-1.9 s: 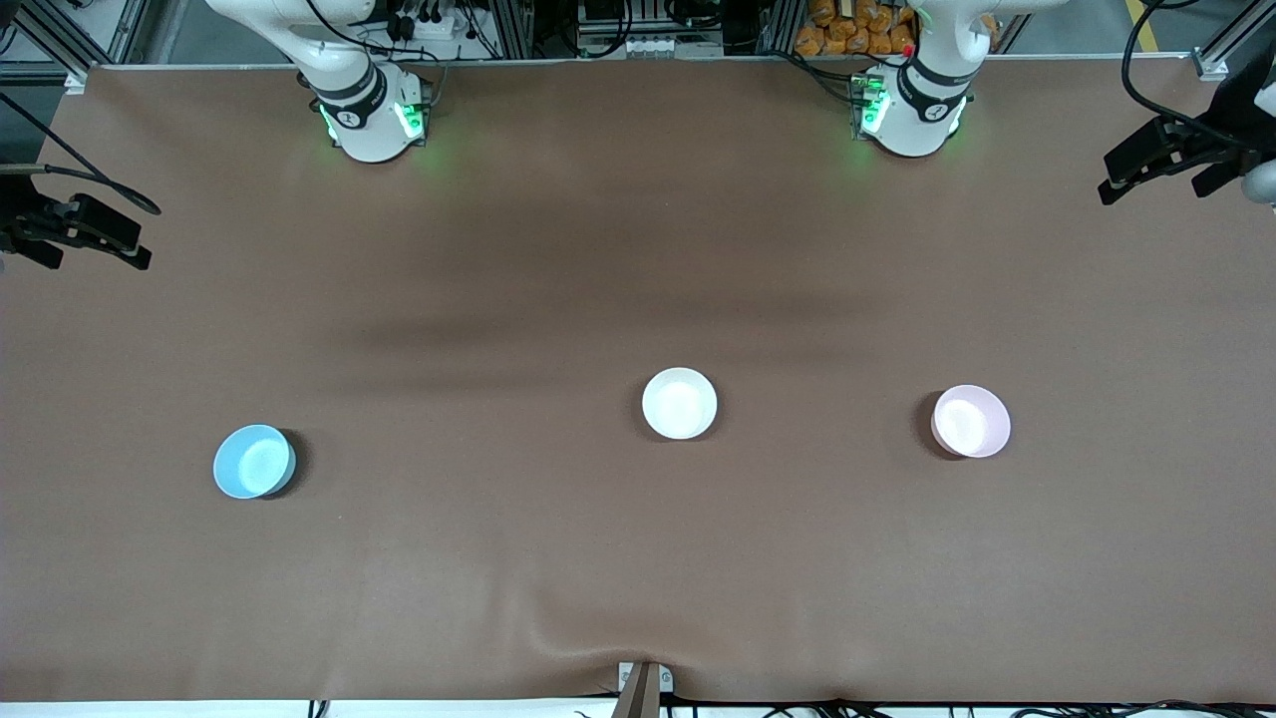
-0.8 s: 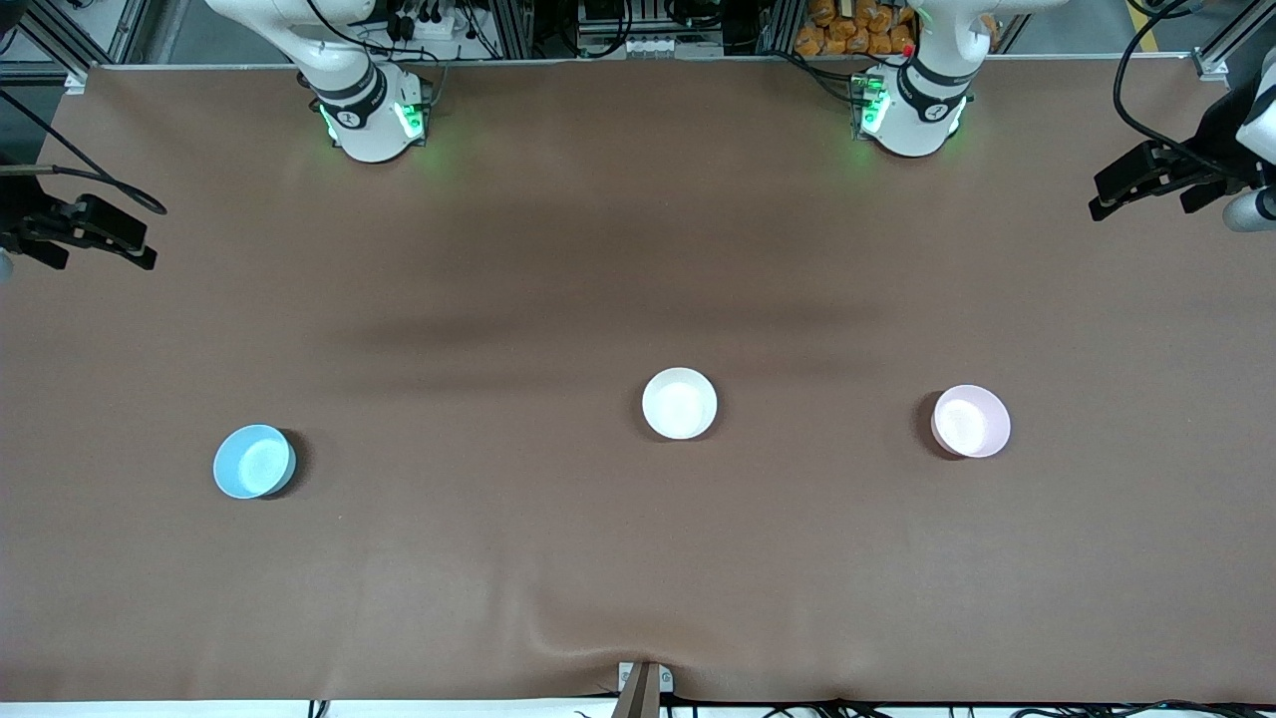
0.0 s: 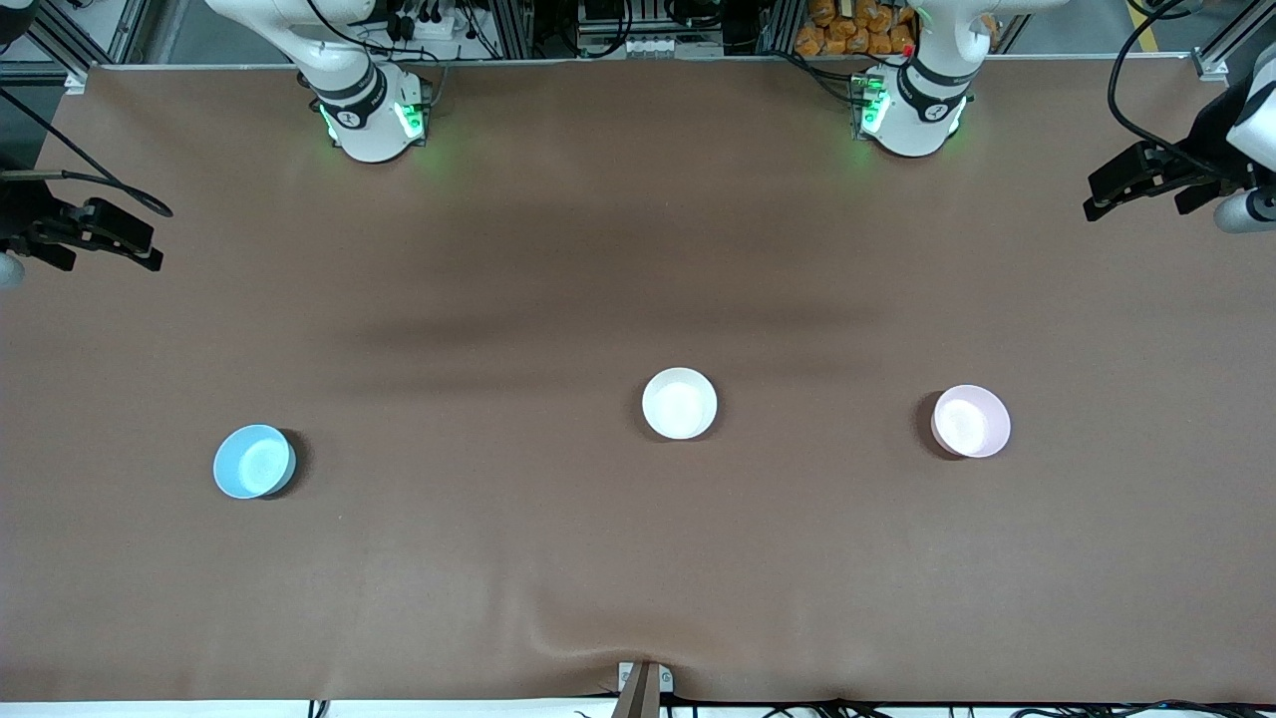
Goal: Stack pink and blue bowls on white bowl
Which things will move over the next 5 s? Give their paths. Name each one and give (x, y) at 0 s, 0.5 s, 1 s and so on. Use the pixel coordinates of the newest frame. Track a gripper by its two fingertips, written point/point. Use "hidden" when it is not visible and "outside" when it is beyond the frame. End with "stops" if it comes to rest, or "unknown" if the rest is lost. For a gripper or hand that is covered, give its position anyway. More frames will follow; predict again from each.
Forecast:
robot's left gripper: (1090, 215)/(1174, 207) (1088, 216)/(1171, 209) (1089, 217)/(1172, 210) (1090, 219)/(1173, 211) (1043, 309)/(1114, 301) (1003, 391)/(1060, 380) (998, 423)/(1049, 414) (988, 416)/(1035, 408) (996, 414)/(1008, 412) (1000, 415)/(1002, 414) (996, 417)/(998, 417)
robot's right gripper: (76, 263)/(156, 263) (76, 263)/(156, 263) (76, 263)/(156, 263) (75, 263)/(155, 263) (73, 262)/(154, 262) (74, 262)/(154, 263) (74, 263)/(154, 263) (74, 263)/(154, 263) (75, 263)/(155, 263) (73, 266)/(154, 267) (90, 286)/(168, 287)

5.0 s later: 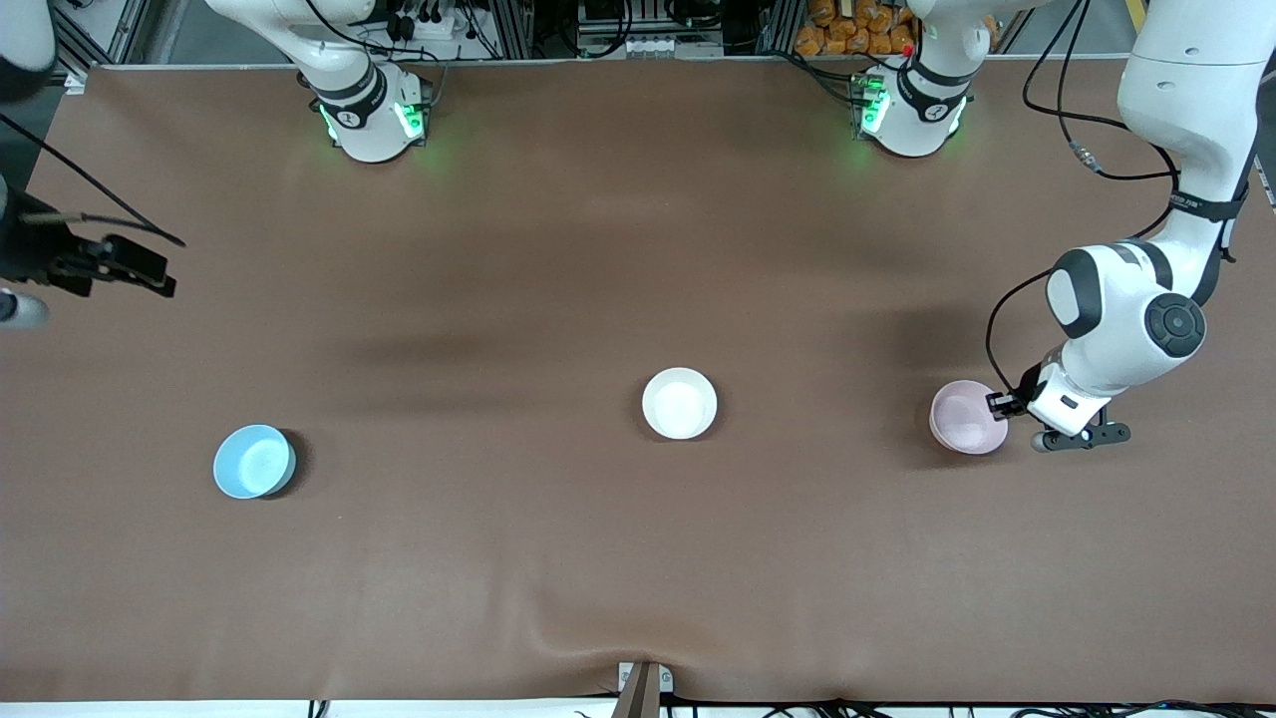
pink bowl: (969, 417) (969, 417) (969, 417) (965, 418) (940, 425) (861, 424) (774, 410) (690, 397) (685, 400) stops
blue bowl: (253, 461) (253, 461) (253, 461) (253, 461) (253, 461) (250, 461) (238, 461) (227, 460) (262, 439) (299, 418) (395, 411)
robot's left gripper: (996, 417)/(998, 417) (996, 417)/(998, 417) (996, 417)/(998, 417) (996, 417)/(998, 417) (971, 426)/(973, 426) (882, 420)/(884, 419) (764, 394)/(766, 394) (719, 391)/(721, 390) (706, 392)/(707, 391) (696, 394)/(719, 389) (736, 416)/(789, 402)
robot's right gripper: (92, 288)/(169, 289) (122, 356)/(189, 360) (149, 424)/(208, 431) (167, 449)/(218, 460) (192, 453)/(239, 464) (223, 453)/(239, 457) (221, 459)/(222, 459) (195, 455)/(197, 456) (211, 432)/(212, 432) (273, 411)/(275, 411) (363, 404)/(364, 404)

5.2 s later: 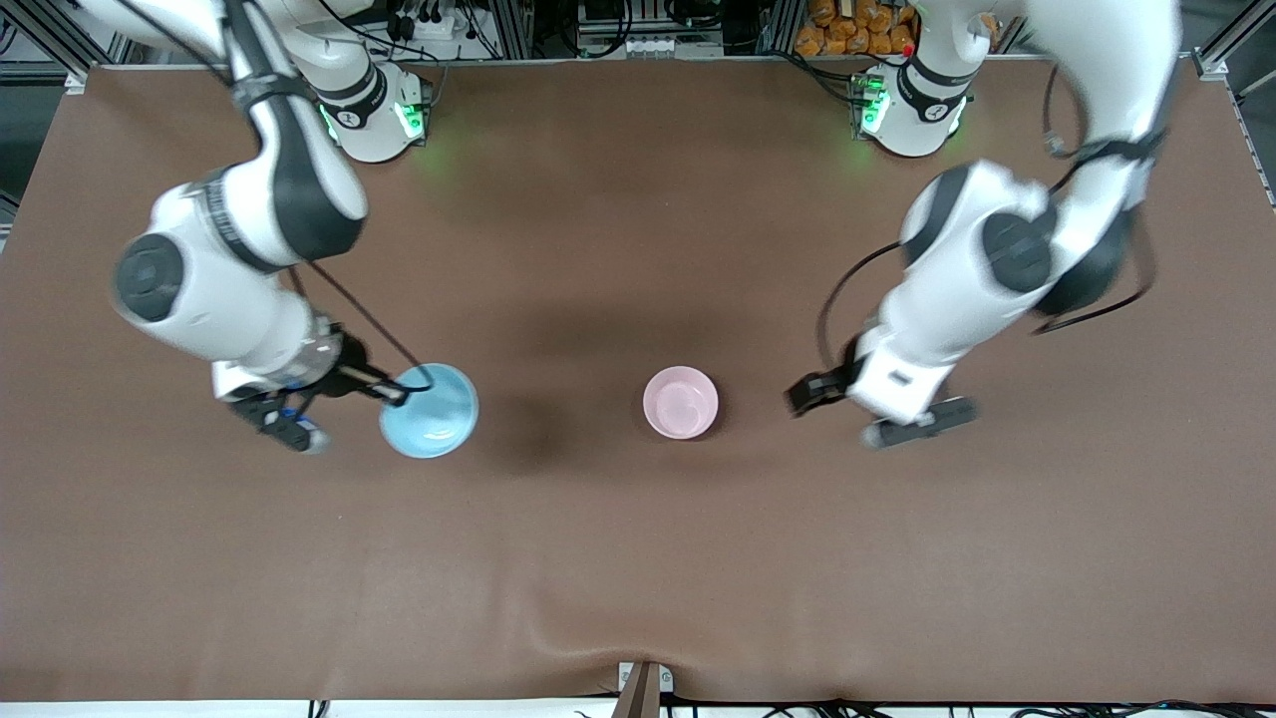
blue bowl: (429, 409) (560, 390) (637, 397) (670, 386) (676, 394) stops
robot's left gripper: (794, 410)/(852, 395) (967, 348)/(1039, 336) (1051, 284)/(1133, 280) (1100, 255)/(1185, 250) (1106, 252)/(1188, 245) (1107, 242)/(1190, 237) (1105, 242)/(1187, 237) (1103, 242)/(1185, 237) (1084, 244)/(1170, 240) (1089, 244)/(1175, 240) (1087, 233)/(1173, 228)
robot's right gripper: (402, 396)/(403, 396) (535, 373)/(537, 374) (613, 375)/(615, 376) (651, 359)/(652, 361) (652, 374)/(653, 375) (651, 379)/(655, 383) (615, 394)/(646, 425) (445, 429)/(496, 459) (264, 402)/(326, 416) (111, 341)/(182, 342) (76, 274)/(154, 272)

